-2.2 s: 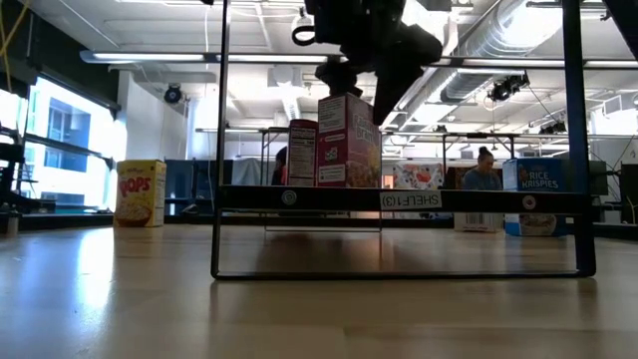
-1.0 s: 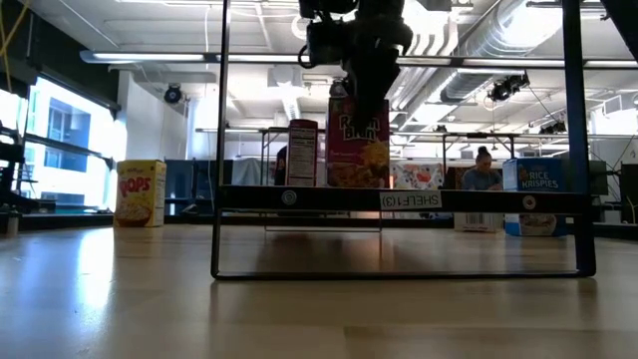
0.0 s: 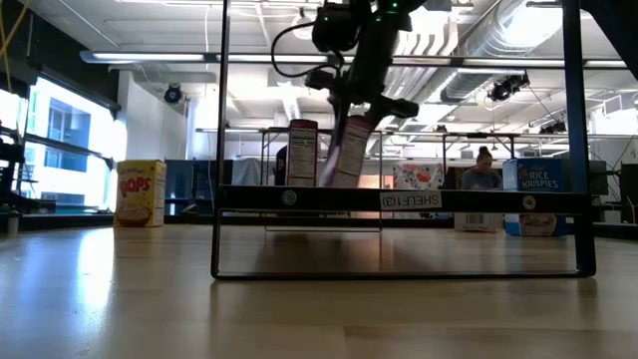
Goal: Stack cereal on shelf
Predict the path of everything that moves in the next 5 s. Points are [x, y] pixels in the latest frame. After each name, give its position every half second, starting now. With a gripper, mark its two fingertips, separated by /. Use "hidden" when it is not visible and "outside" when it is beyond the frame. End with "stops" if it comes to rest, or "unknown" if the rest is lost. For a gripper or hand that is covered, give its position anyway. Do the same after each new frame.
robot's right gripper: [338, 147]/[353, 152] [343, 148]/[358, 153] [341, 147]/[356, 152] [338, 146]/[358, 152] [329, 143]/[358, 152] [334, 126]/[363, 137] [362, 104]/[388, 112] [403, 138]/[406, 138] [375, 162]/[375, 162] [359, 171]/[359, 171] [356, 169]/[356, 169]

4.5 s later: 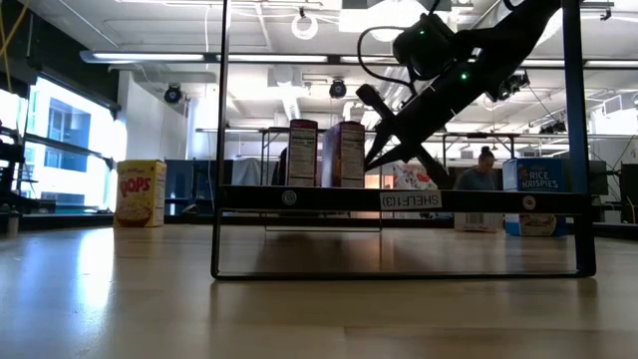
robot's left gripper: outside outside outside outside outside outside outside [196, 31]/[211, 19] [153, 114]/[172, 112] [143, 138]/[171, 136] [135, 141]/[159, 131]
robot's right gripper: [359, 171]/[359, 171] [356, 169]/[356, 169] [356, 167]/[356, 167] [353, 162]/[353, 162] [351, 156]/[351, 156] [401, 136]/[401, 136] [415, 32]/[415, 32] [412, 29]/[412, 29] [403, 51]/[403, 51] stops

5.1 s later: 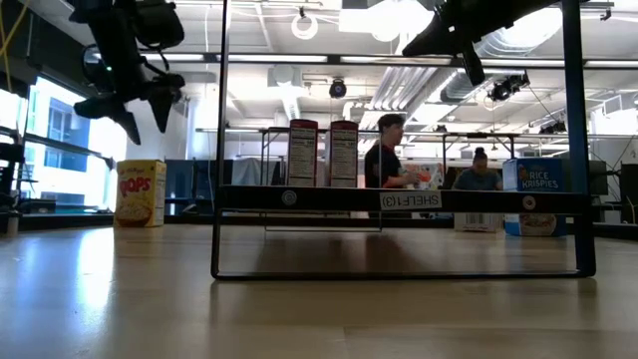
yellow Pops cereal box: [141, 193] [141, 193] [141, 193] [141, 193] [141, 193] [147, 188] [155, 182] [159, 165] [148, 109] [196, 50] [233, 91]
robot's left gripper: [140, 143]/[162, 132] [143, 155]/[161, 146] [137, 161]/[154, 153] [138, 170]/[153, 163] [132, 183]/[149, 177] [134, 191]/[153, 185] [137, 190]/[152, 185] [156, 167]/[170, 161] [144, 124]/[165, 114] [196, 50]/[216, 28] [248, 95]/[269, 79]
robot's right gripper: [401, 53]/[401, 53] [405, 63]/[405, 63] [405, 63]/[405, 63] [406, 64]/[406, 65] [407, 67]/[407, 67] stops

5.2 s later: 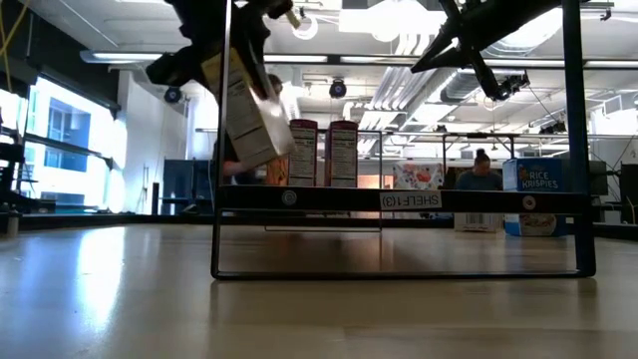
yellow Pops cereal box: [248, 108] [263, 111] [268, 128] [273, 128] [280, 131] [292, 142] stops
robot's left gripper: [242, 113]/[265, 98] [255, 114]/[279, 98] [259, 130]/[283, 116] [269, 126]/[291, 111] [266, 128]/[292, 109] [264, 129]/[297, 101] [262, 81]/[285, 50] [233, 30]/outside [200, 85]/[200, 85] [259, 106]/[259, 106] [275, 139]/[275, 139]

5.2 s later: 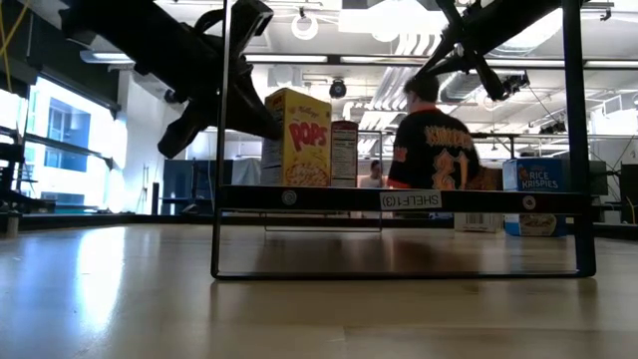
yellow Pops cereal box: [296, 143] [304, 146] [304, 146] [304, 146] [304, 146] [304, 146] [304, 146] [302, 146] [303, 145] [290, 145] [250, 170]
robot's left gripper: [281, 137]/[281, 137] [297, 128]/[297, 128] [268, 24]/[268, 24] [248, 41]/[248, 41] [245, 43]/[245, 43] [242, 52]/[242, 52] [241, 53]/[241, 53] [241, 53]/[241, 53] [241, 54]/[241, 54] [242, 52]/[242, 52] [231, 78]/[231, 78]
robot's right gripper: [413, 78]/[413, 78] [414, 78]/[414, 78] [397, 80]/[397, 80] [341, 127]/[341, 127] [337, 143]/[337, 143] [341, 153]/[341, 153] [332, 140]/[332, 140] [329, 137]/[329, 137] [331, 138]/[331, 138] [311, 134]/[311, 134] [327, 132]/[327, 132]

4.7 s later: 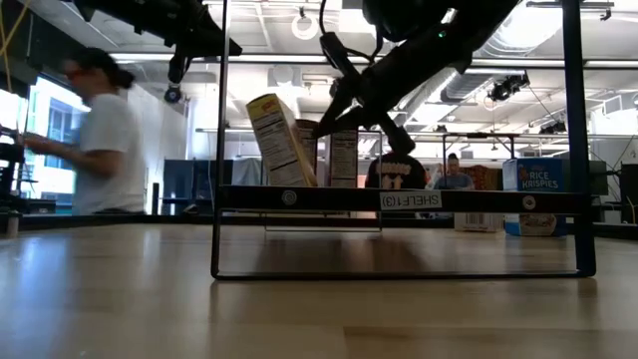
yellow Pops cereal box: [283, 146] [233, 182] [183, 219] [183, 219] [183, 219] [183, 219] [183, 219] [183, 219] [183, 219] [178, 220] [171, 220]
robot's left gripper: [242, 53]/[242, 53] [210, 121]/[210, 121] [190, 112]/[190, 108] [177, 145]/[174, 115] [175, 164]/[157, 151] [173, 178]/[173, 159] [173, 199]/[194, 182] [181, 199]/[192, 190] [202, 189]/[203, 189] [198, 204]/[198, 204] [141, 193]/[141, 193]
robot's right gripper: [312, 135]/[312, 135] [338, 122]/[338, 122] [375, 110]/[375, 110] [376, 111]/[376, 111] [372, 109]/[372, 109] [344, 94]/[344, 94] [344, 80]/[344, 80] [340, 57]/[340, 57] outside [351, 10]/[351, 10] [351, 10]/[351, 10]

